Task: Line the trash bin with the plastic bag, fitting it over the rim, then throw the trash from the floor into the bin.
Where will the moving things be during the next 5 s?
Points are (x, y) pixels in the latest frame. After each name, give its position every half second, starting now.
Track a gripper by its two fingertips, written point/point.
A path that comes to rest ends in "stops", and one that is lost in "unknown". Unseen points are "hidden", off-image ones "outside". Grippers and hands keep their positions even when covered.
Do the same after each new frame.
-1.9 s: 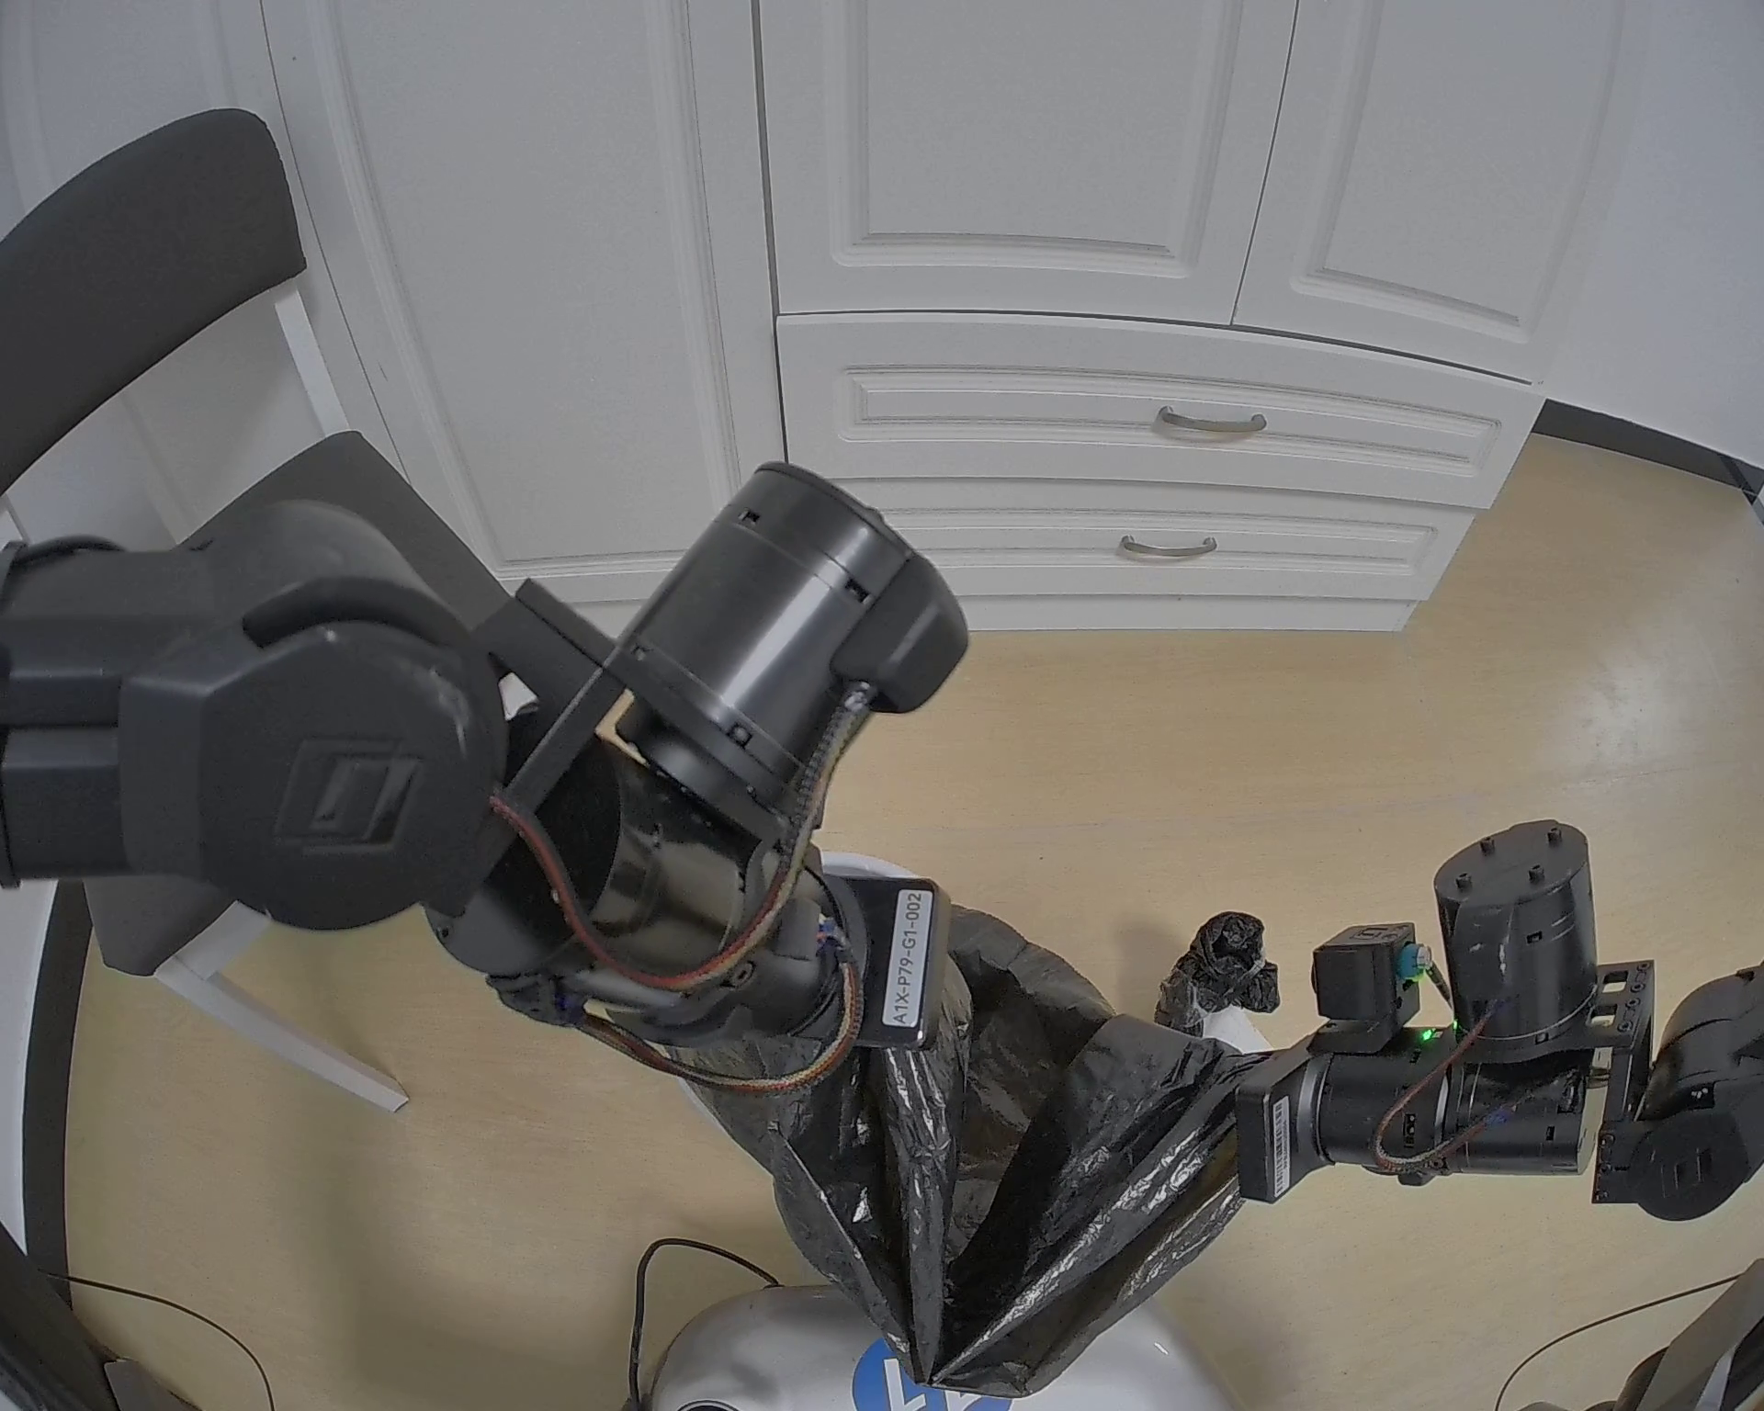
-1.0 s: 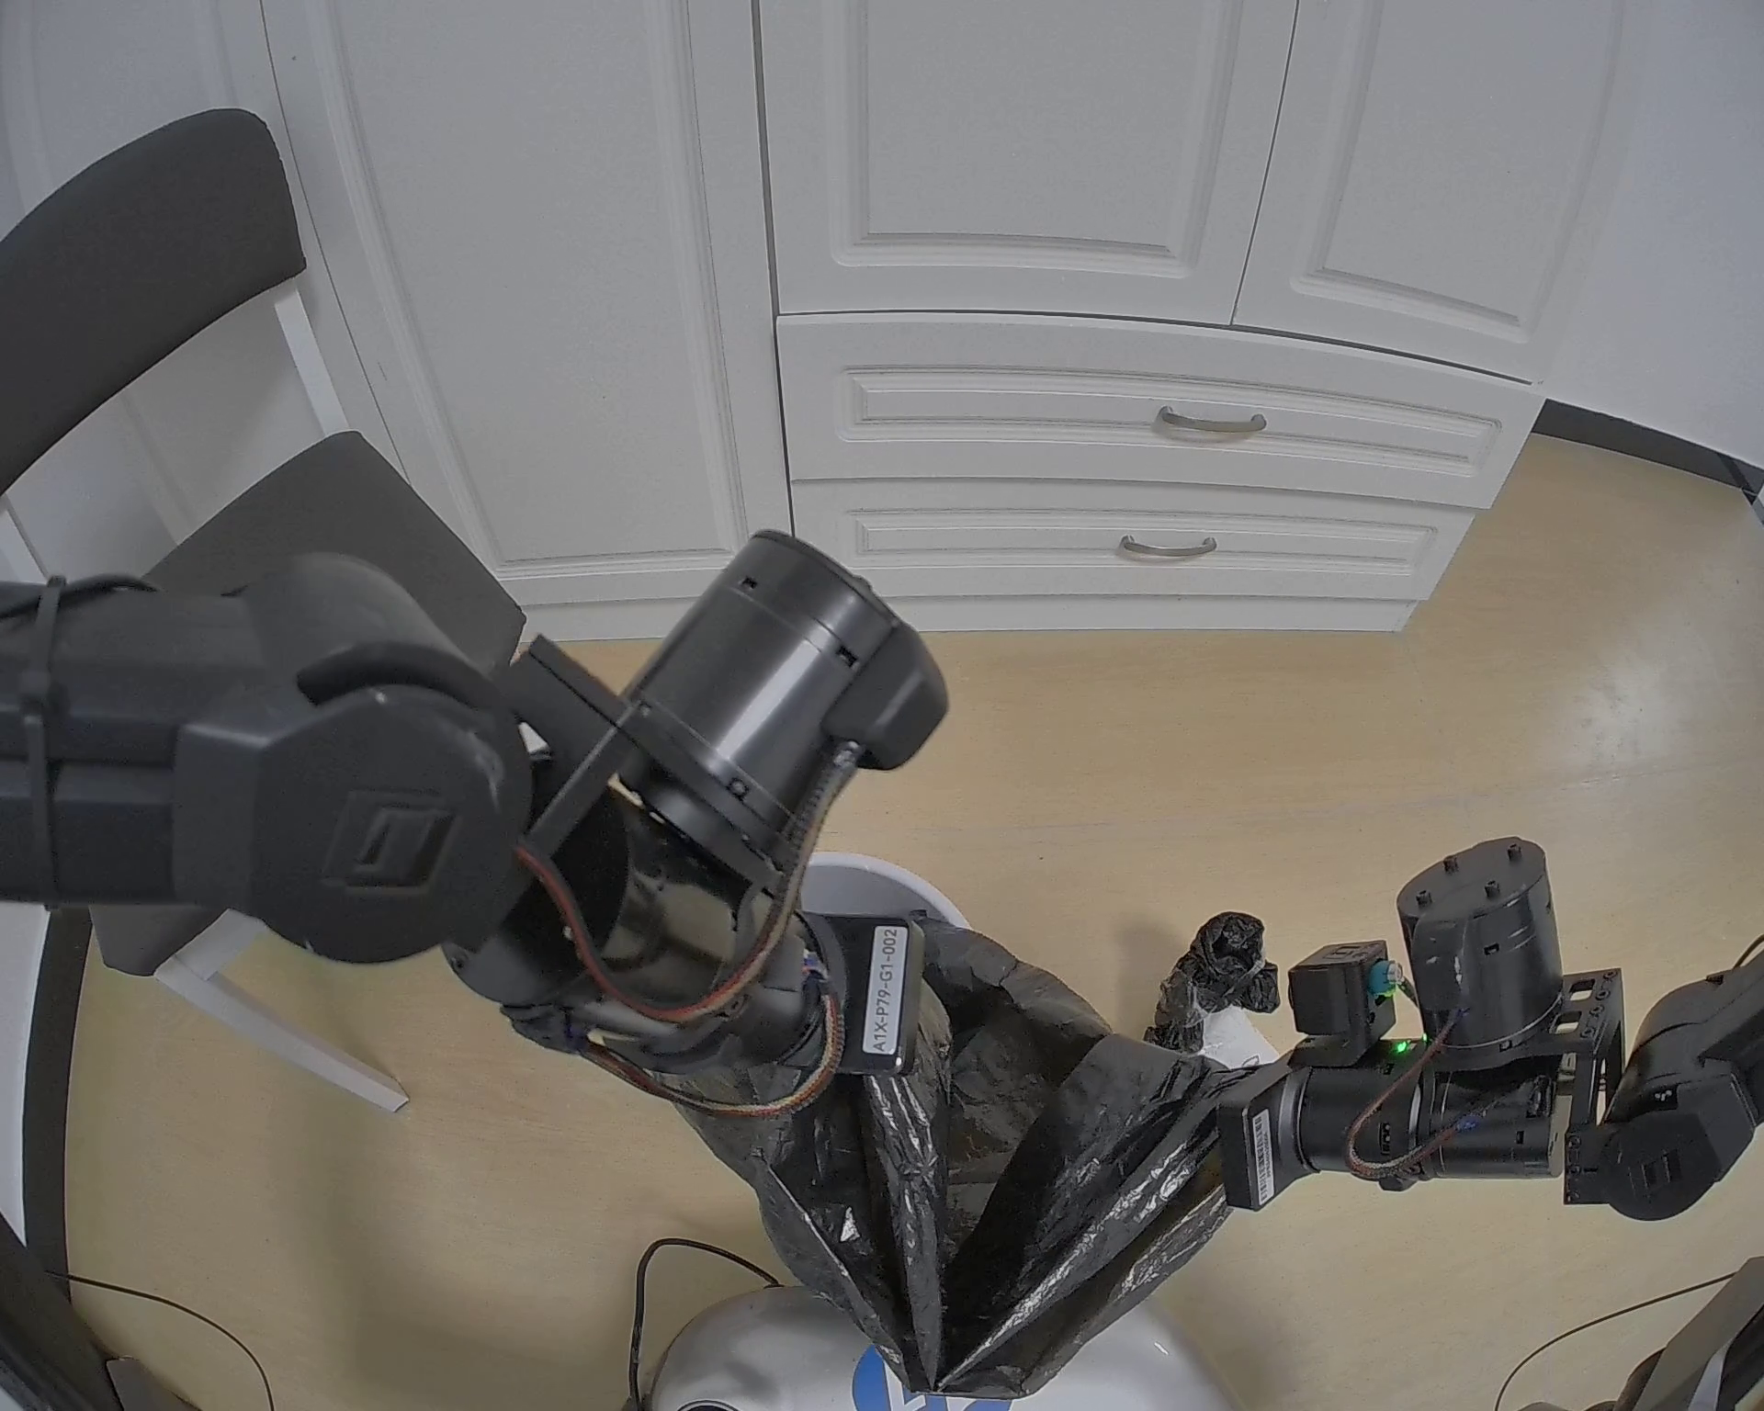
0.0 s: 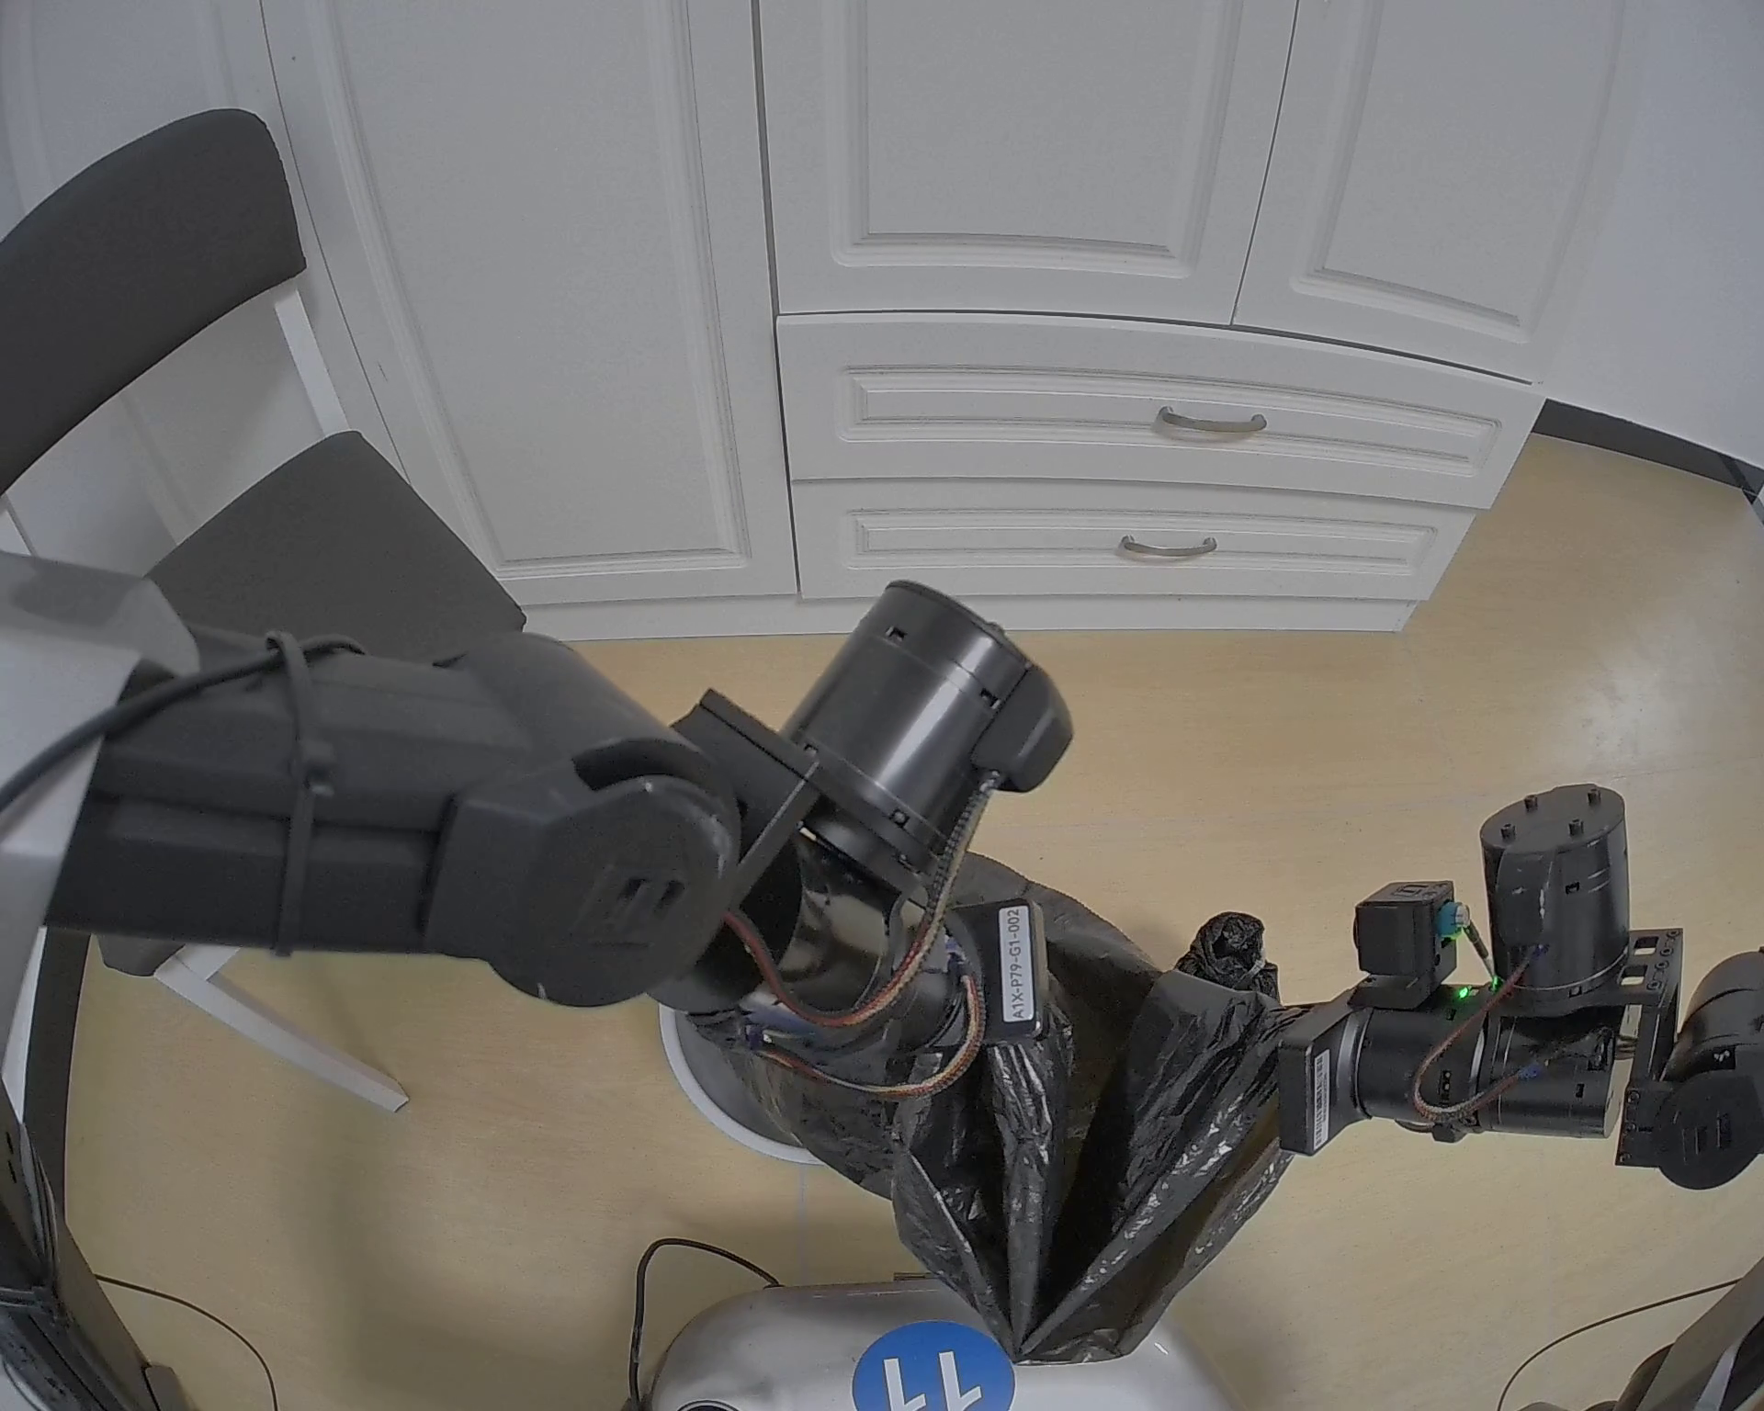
black plastic trash bag: (1009, 1102) (988, 1096) (975, 1087) (944, 1080) (893, 1076) (844, 1066) (803, 1060) (792, 1065) (783, 1062) (787, 1068) (791, 1076)
robot's left gripper: (968, 1016)/(979, 1015) (942, 1028)/(953, 1026) (907, 997)/(917, 995) (849, 986)/(858, 983) (707, 968)/(716, 965) (609, 975)/(618, 972) (536, 985)/(545, 983) (490, 1021)/(499, 1020) (463, 994)/(472, 994) (482, 999)/(492, 999) (494, 1015)/(504, 1015)
robot's right gripper: (1212, 1031)/(1218, 1027) (1168, 1050)/(1175, 1047) (1158, 1043)/(1164, 1040) (1097, 1044)/(1104, 1041) (964, 970)/(970, 970) (932, 911)/(938, 912) (993, 957)/(1000, 956) (1036, 960)/(1043, 958) (1058, 969)/(1066, 968) (1066, 1006)/(1073, 1004) (1075, 1022)/(1082, 1020)

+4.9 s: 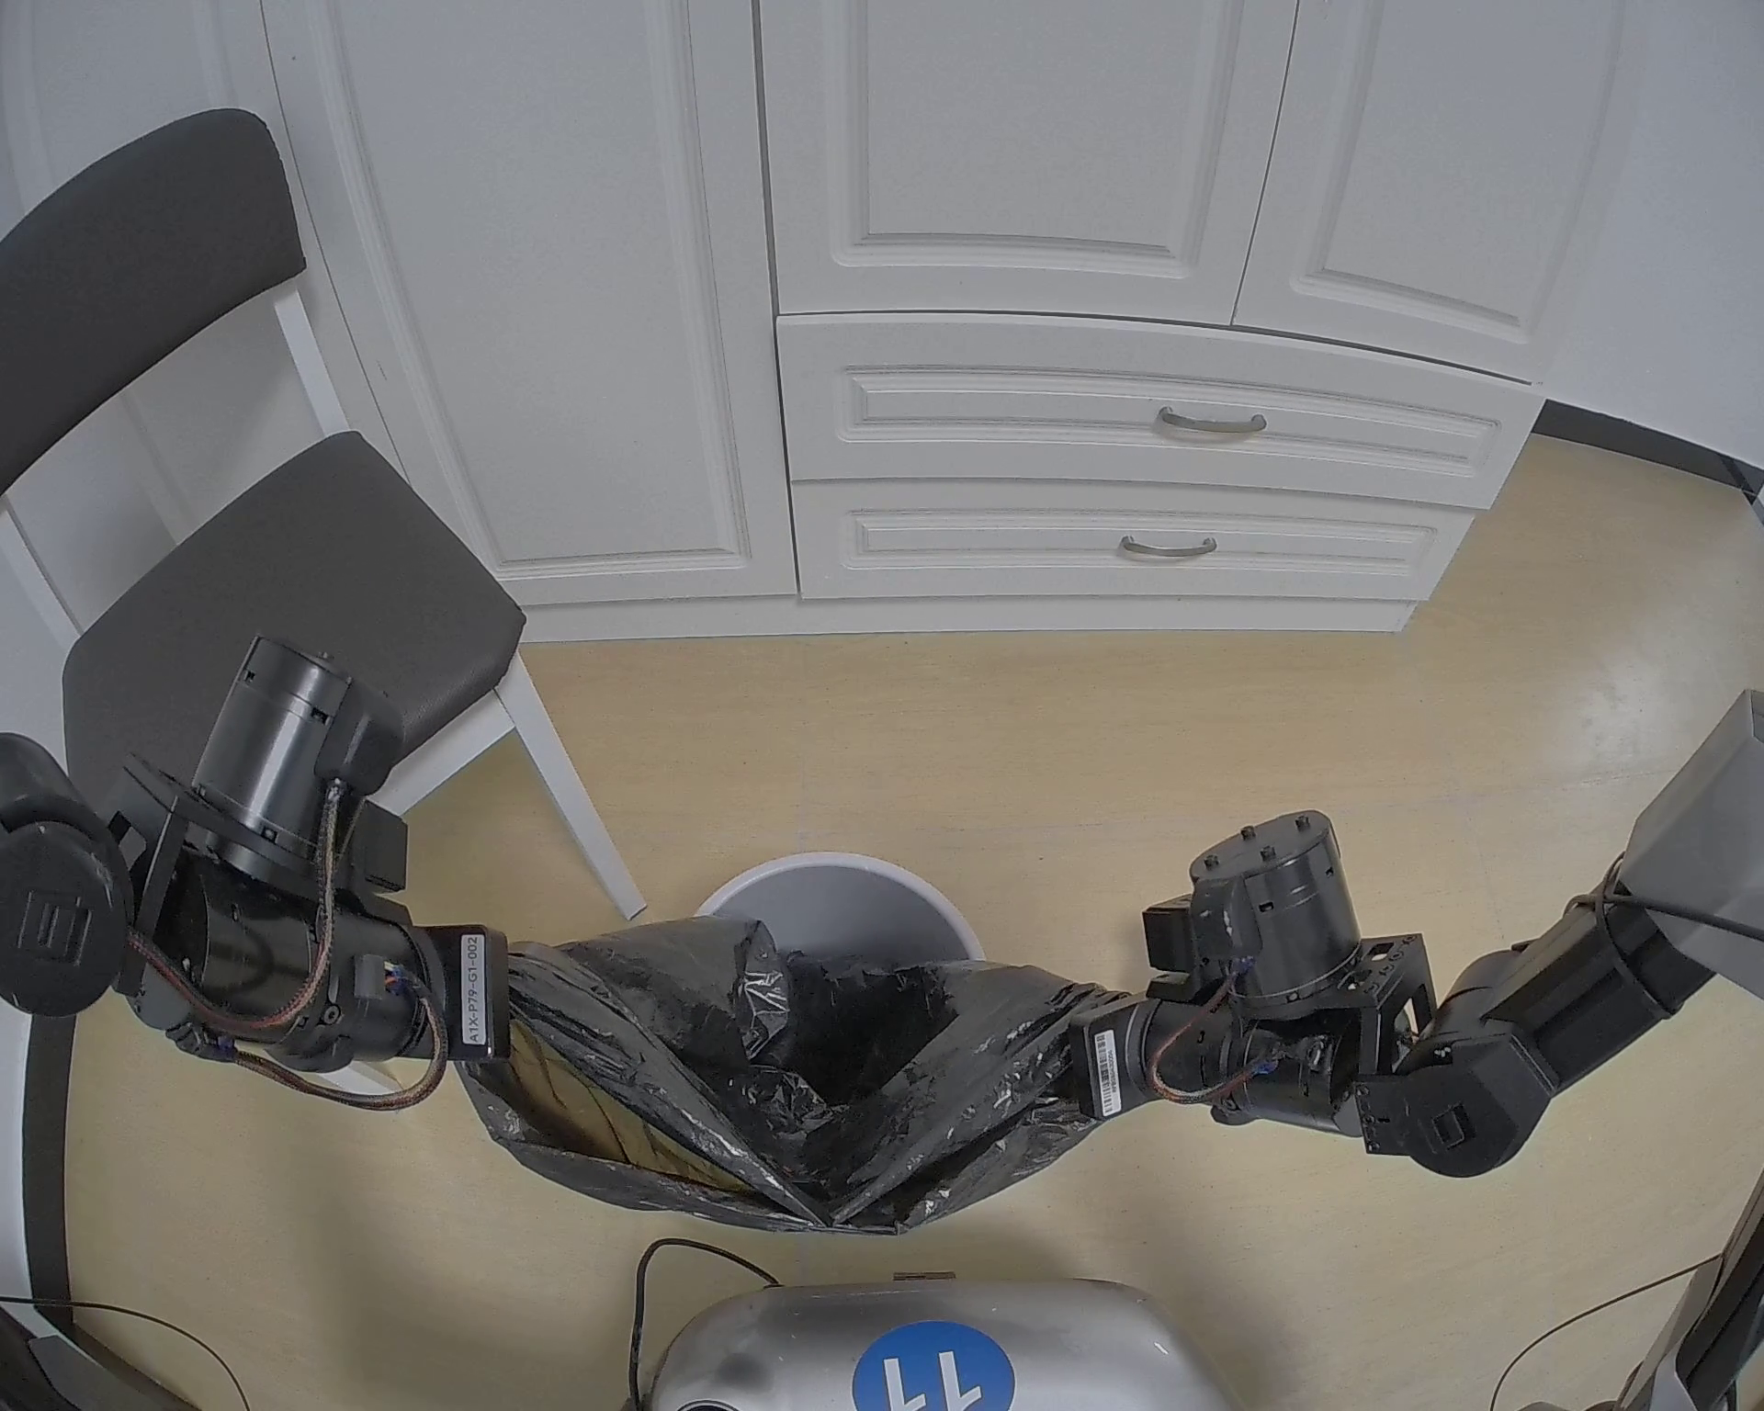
black plastic trash bag: (791, 1075) (791, 1080) (798, 1079) (806, 1078) (813, 1078) (819, 1075) (834, 1061) (850, 1047) (865, 1033) (856, 1069) (849, 1097)
robot's left gripper: (491, 1012)/(501, 1012) (490, 1018)/(500, 1018) (493, 1020)/(503, 1020) (503, 1022)/(513, 1022) (502, 1019)/(512, 1019) (502, 1017)/(512, 1018) (509, 1026)/(519, 1026) (578, 982)/(588, 981) (647, 963)/(655, 960) (604, 1013)/(613, 1011) (602, 1071)/(610, 1070)
robot's right gripper: (1073, 1018)/(1080, 1016) (1081, 1029)/(1088, 1026) (1083, 1027)/(1090, 1024) (1093, 1025)/(1100, 1022) (1111, 1015)/(1118, 1012) (1125, 1011)/(1132, 1009) (1127, 1019)/(1134, 1015) (1128, 948)/(1135, 946) (1050, 909)/(1057, 908) (1060, 1014)/(1067, 1012) (1082, 1083)/(1089, 1081)

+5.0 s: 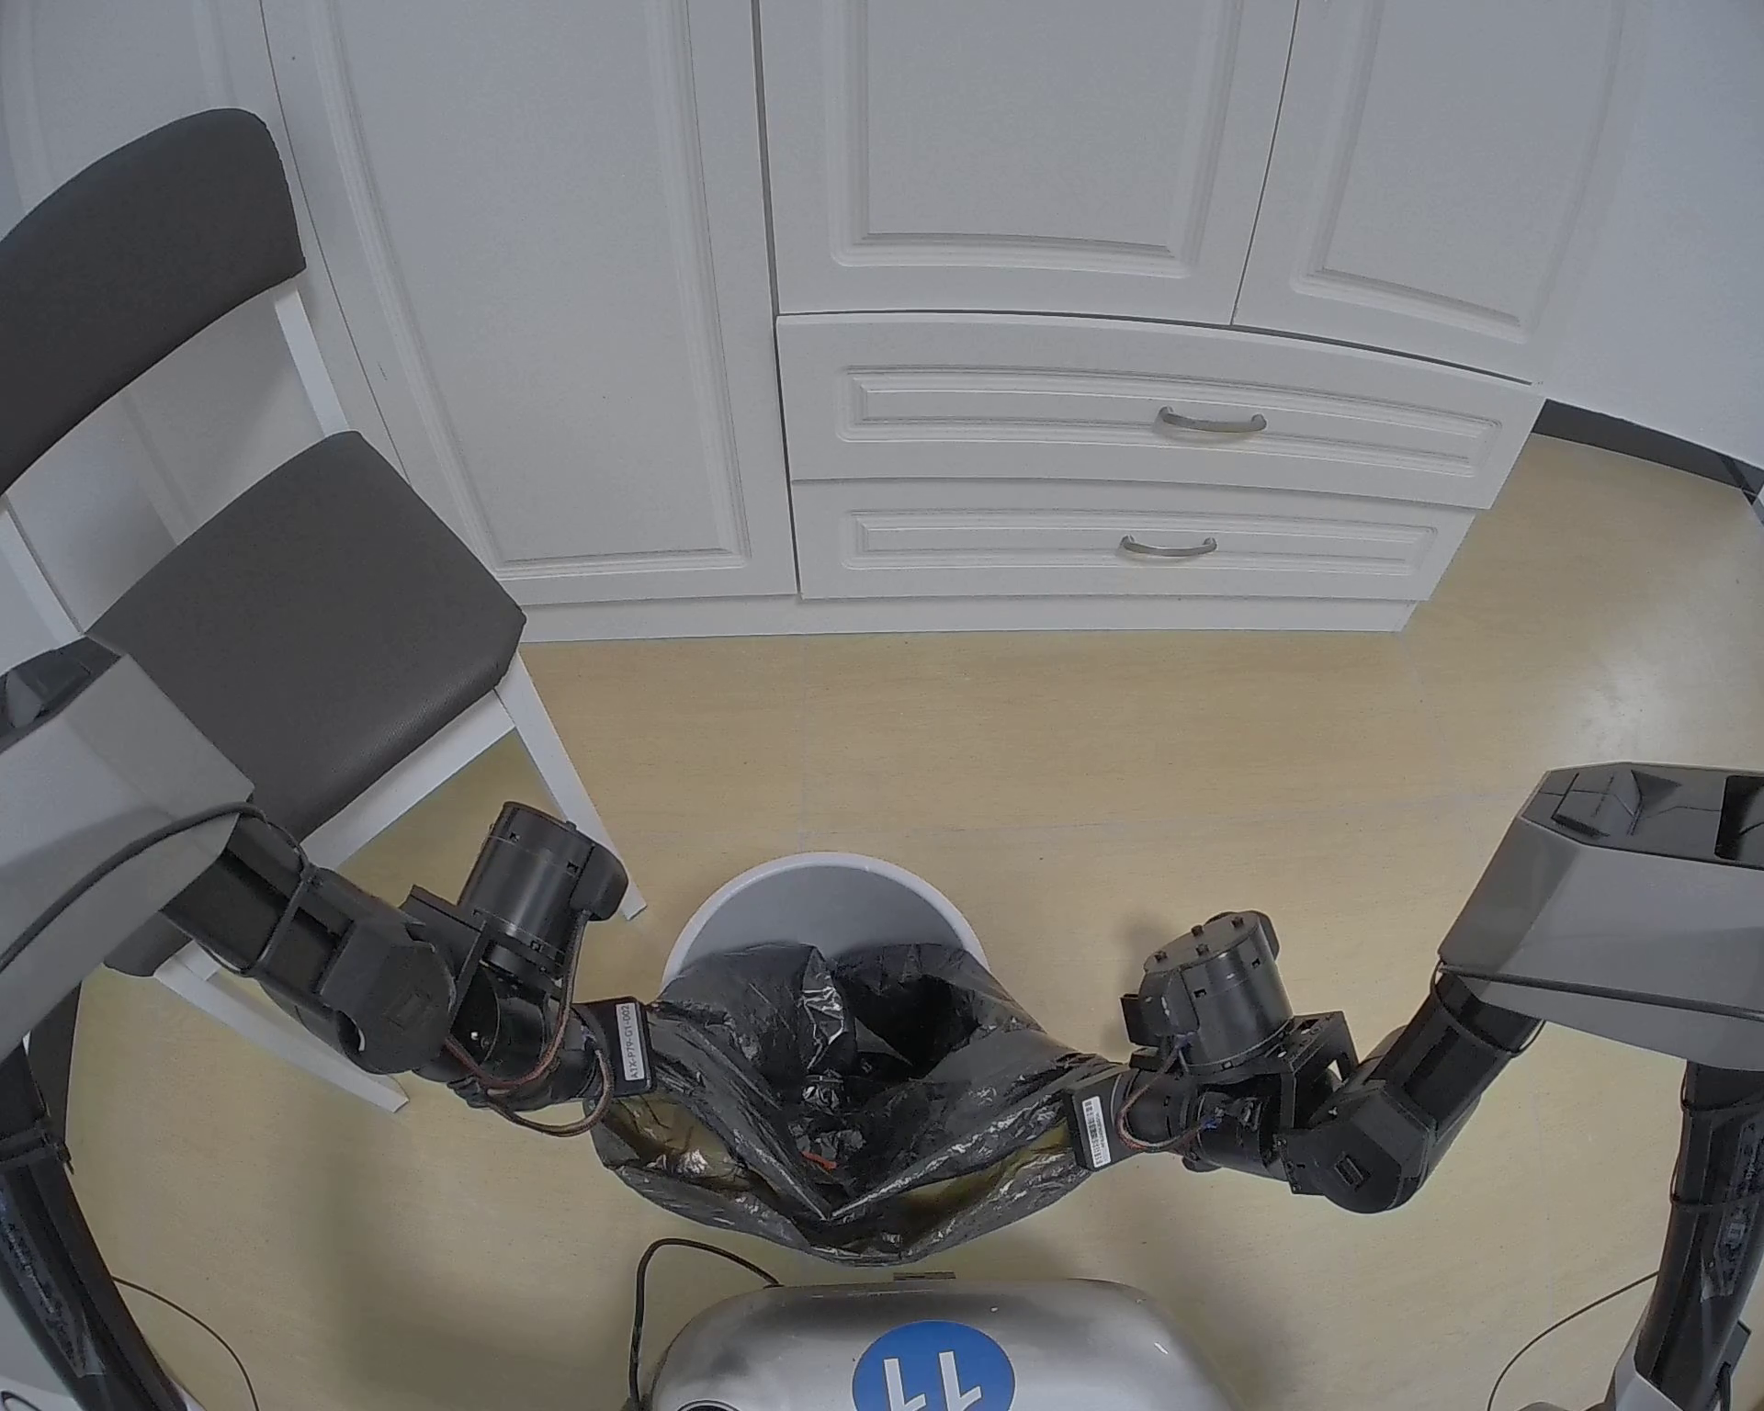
robot's left gripper: (602, 1071)/(610, 1070) (622, 1023)/(629, 1022) (606, 1022)/(614, 1021) (607, 1030)/(615, 1029) (605, 1009)/(613, 1008) (600, 1015)/(608, 1014) (598, 1039)/(606, 1038) (589, 1045)/(608, 1044) (507, 1054)/(650, 1061) (490, 1046)/(638, 1062) (489, 1041)/(638, 1057)
robot's right gripper: (1082, 1083)/(1089, 1081) (1064, 1035)/(1071, 1032) (1066, 1047)/(1073, 1044) (1032, 1088)/(1142, 1041) (1103, 1105)/(1197, 1025) (1149, 1077)/(1227, 972) (1054, 1062)/(1171, 968) (888, 1147)/(1006, 1024) (775, 1236)/(869, 1088) (776, 1189)/(867, 1059) (830, 1058)/(835, 1052)

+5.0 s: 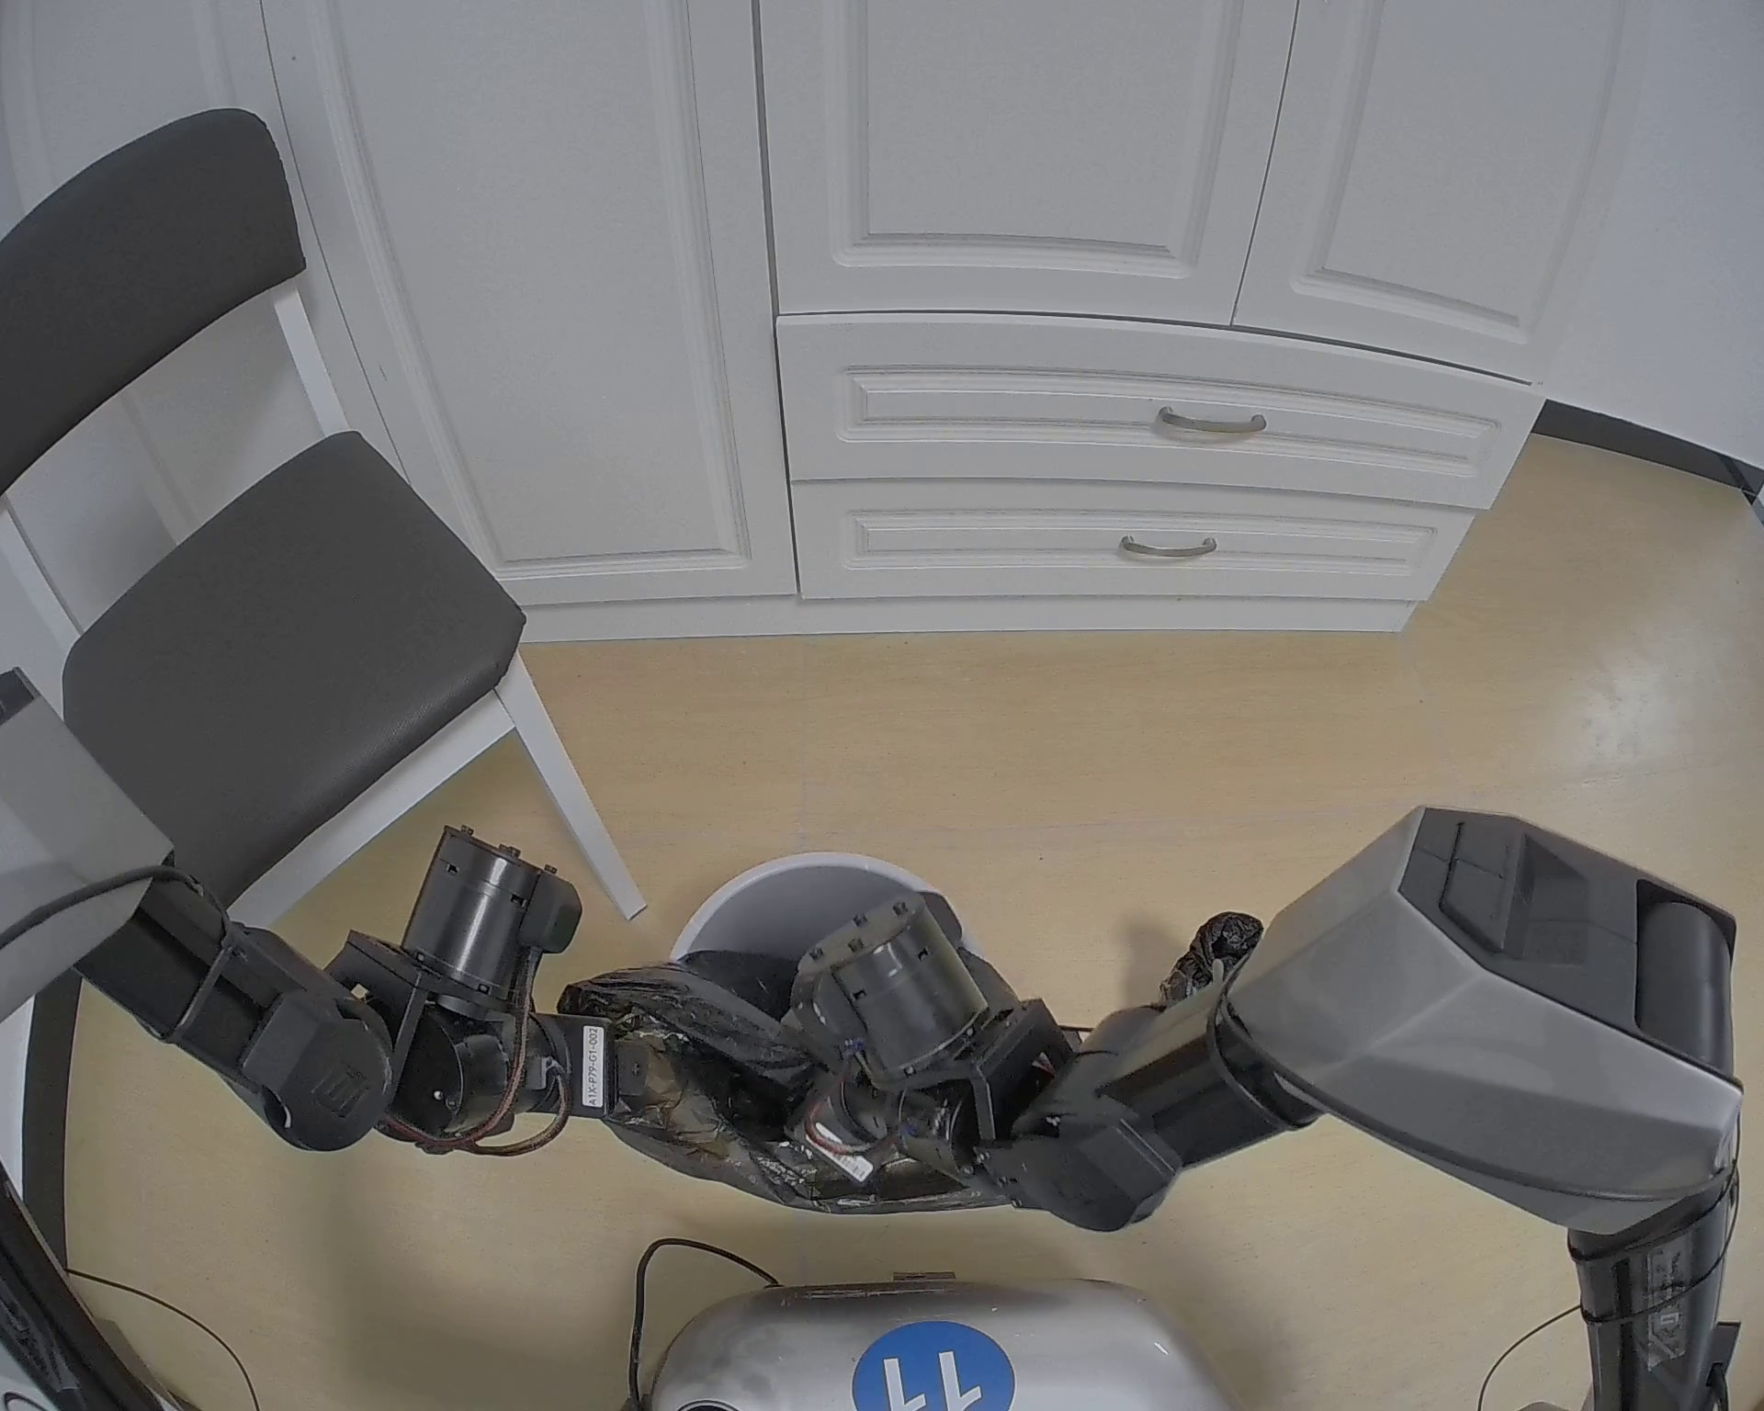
black plastic trash bag: (841, 1078) (853, 1033) (858, 1004) (848, 1001) (843, 1013) (841, 1006) (839, 1000) (838, 995) stops
robot's left gripper: (489, 1041)/(638, 1057) (490, 1040)/(638, 1055) (494, 1033)/(643, 1047) (493, 1034)/(641, 1048) (496, 1035)/(645, 1048) (582, 981)/(725, 992) (546, 928)/(675, 937) (539, 894)/(663, 893) (588, 890)/(717, 892) (582, 876)/(709, 875) (576, 859)/(700, 853)
robot's right gripper: (830, 1058)/(835, 1052) (868, 853)/(874, 849) (909, 833)/(916, 831) (818, 835)/(934, 785) (895, 944)/(1034, 889) (944, 992)/(1086, 976) (1016, 966)/(1143, 964) (1032, 899)/(1153, 914) (1002, 875)/(1115, 907) (999, 863)/(1110, 898) (995, 849)/(1103, 886)

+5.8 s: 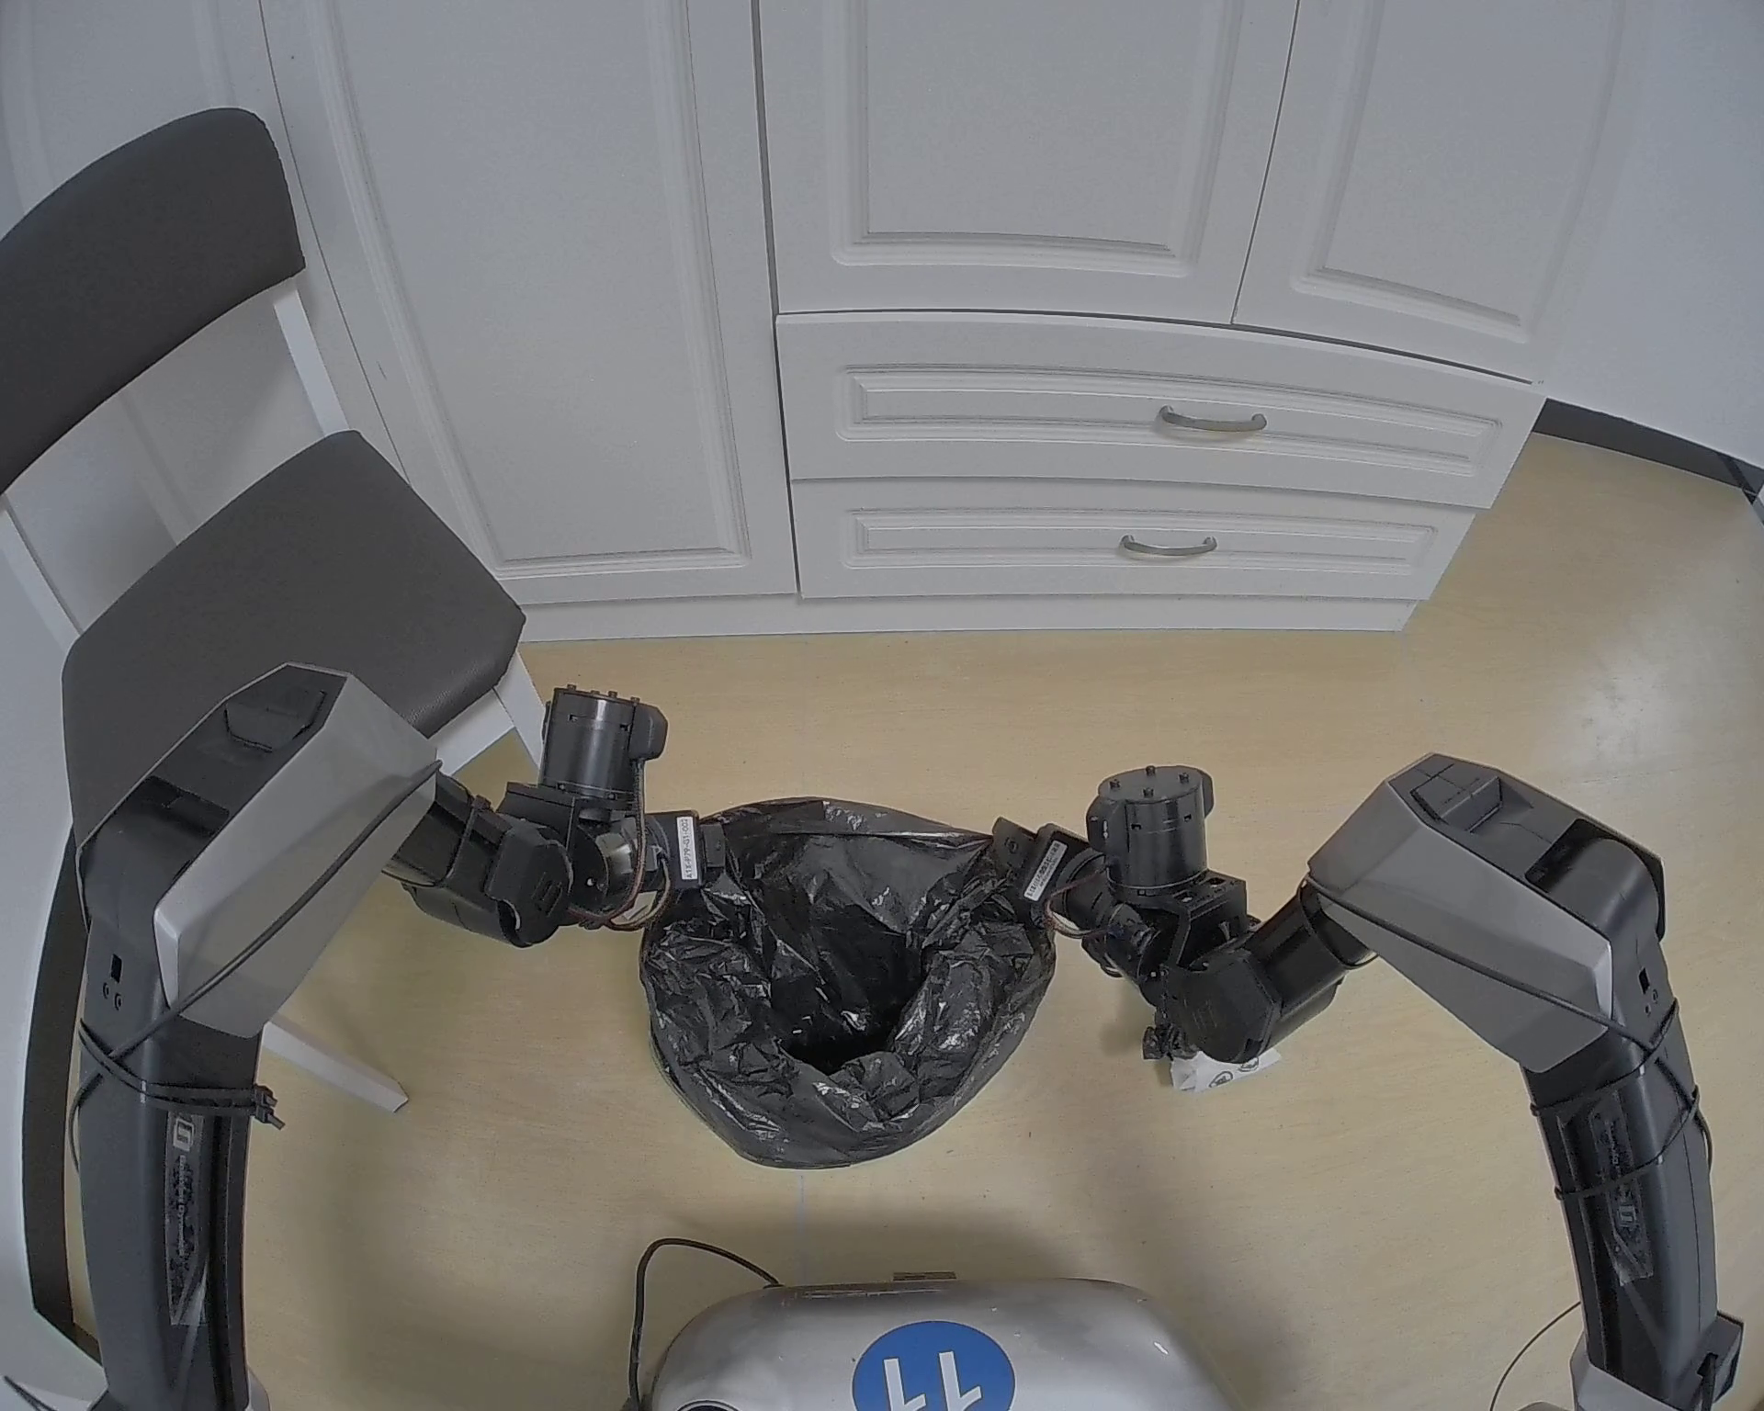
black plastic trash bag: (843, 976) (842, 979) (840, 983) (838, 987) (837, 991) (836, 996) (835, 998) (820, 994) (811, 1002) stops
robot's left gripper: (593, 846)/(713, 838) (600, 834)/(717, 824) (607, 836)/(722, 823) (599, 875)/(713, 864) (587, 892)/(701, 882) (546, 879)/(667, 865) (495, 904)/(628, 893) (495, 934)/(640, 930) (497, 992)/(642, 996) (543, 1008)/(688, 1017) (588, 1035)/(731, 1049)
robot's right gripper: (1005, 827)/(1107, 871) (1002, 818)/(1102, 864) (1012, 809)/(1108, 858) (1017, 826)/(1112, 872) (1025, 805)/(1124, 853) (1052, 964)/(1174, 941) (1027, 1101)/(1141, 1059) (874, 1133)/(995, 1113) (865, 1210)/(987, 1169) (906, 1226)/(1028, 1155) (862, 1089)/(995, 1040)

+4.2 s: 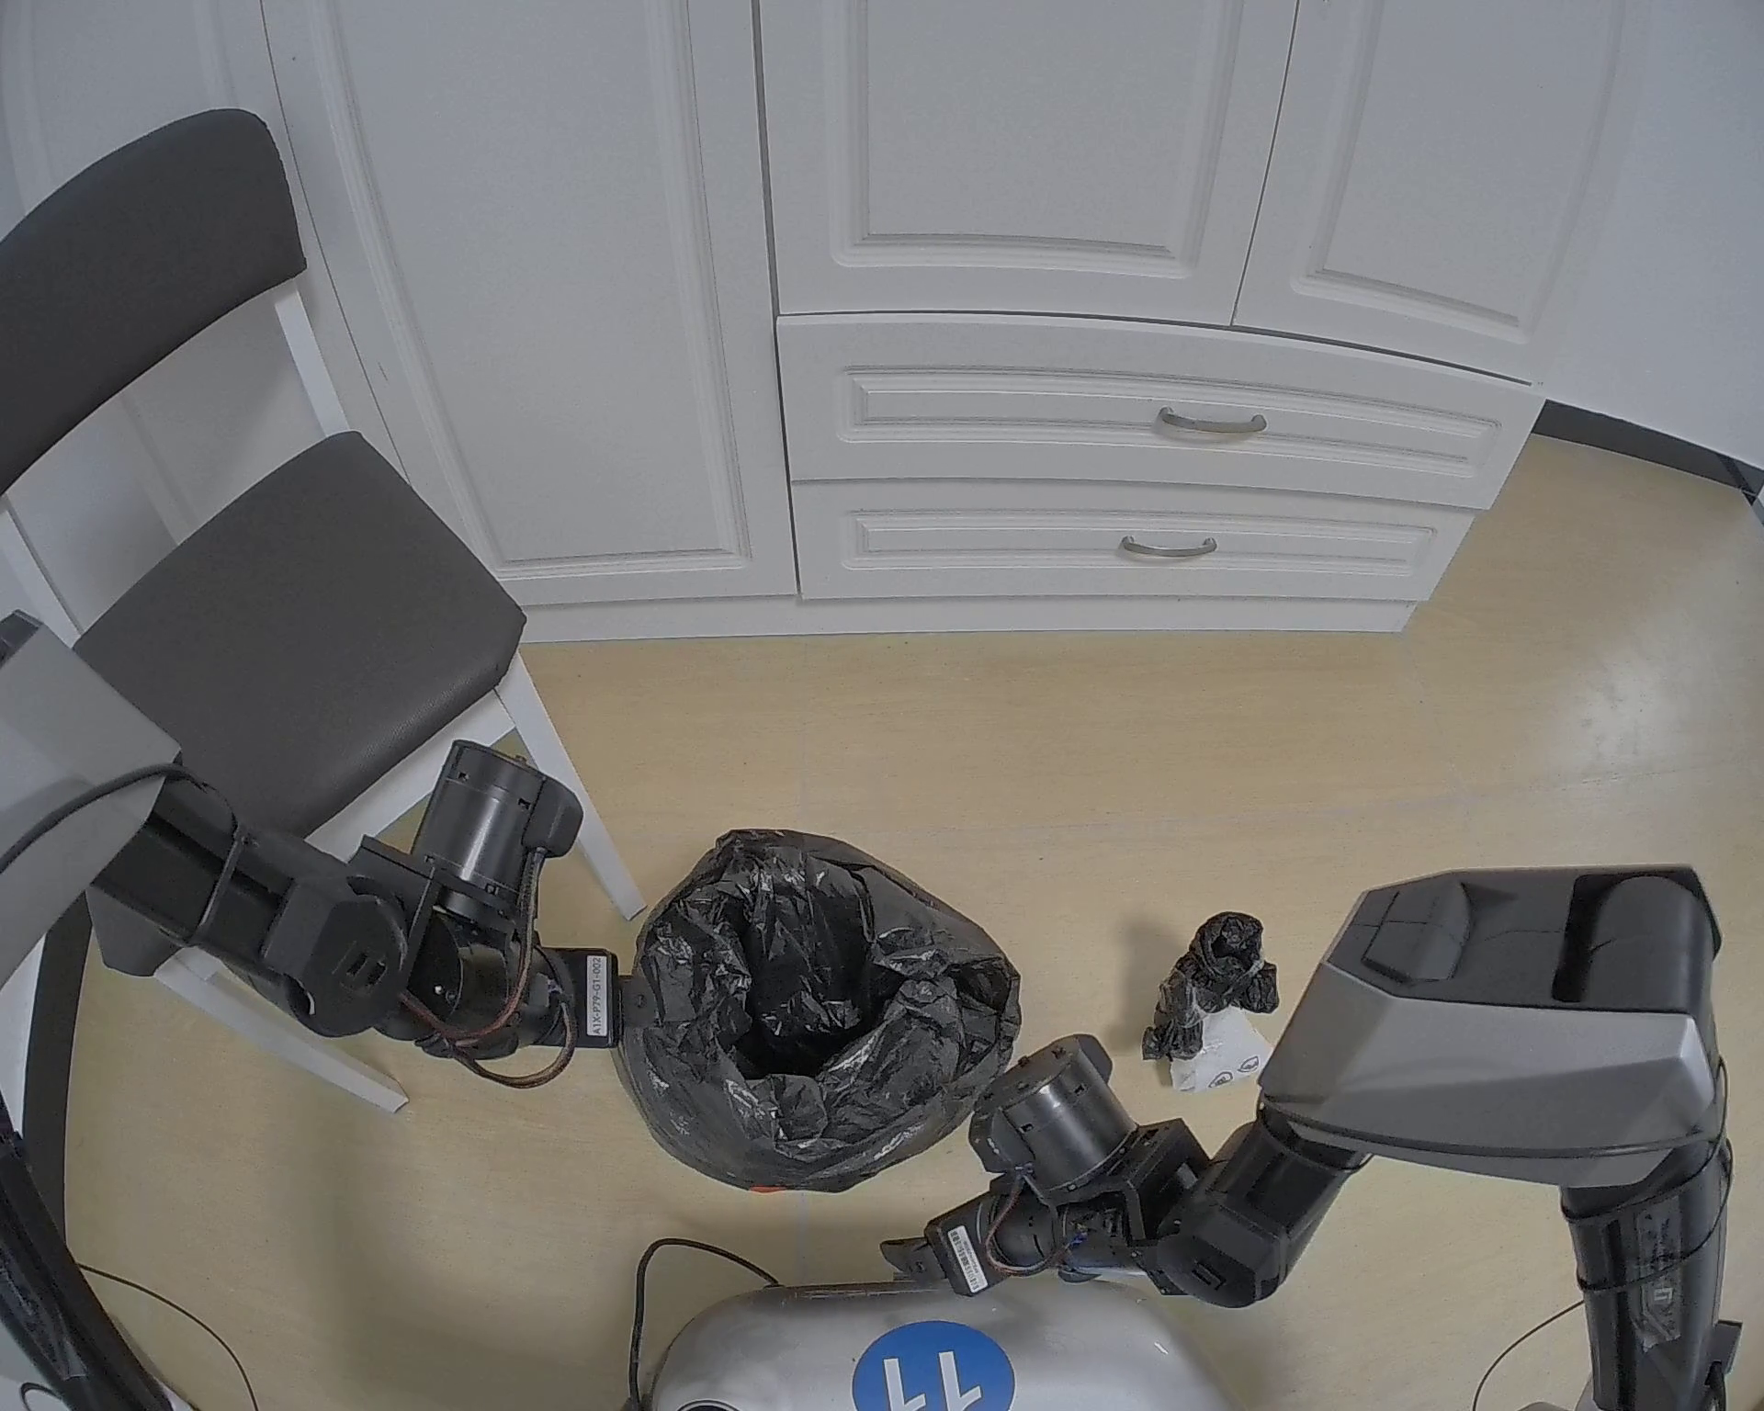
robot's left gripper: (502, 1001)/(647, 1006) (577, 1009)/(723, 1020) (572, 1069)/(715, 1088) (553, 1156)/(702, 1189) (563, 1141)/(712, 1167) (596, 1080)/(741, 1090) (580, 1109)/(722, 1121) (558, 1127)/(698, 1141) (543, 1176)/(680, 1194) (541, 1160)/(681, 1176) (541, 1138)/(681, 1150)
robot's right gripper: (892, 1246)/(1009, 1186) (901, 1163)/(1028, 1097) (845, 1111)/(976, 1066) (870, 1183)/(993, 1124) (858, 1147)/(987, 1097) (794, 1029)/(925, 1019) (848, 1086)/(981, 1063) (834, 1096)/(968, 1068) (799, 1066)/(932, 1050) (847, 1125)/(978, 1100) (826, 1061)/(959, 1046)

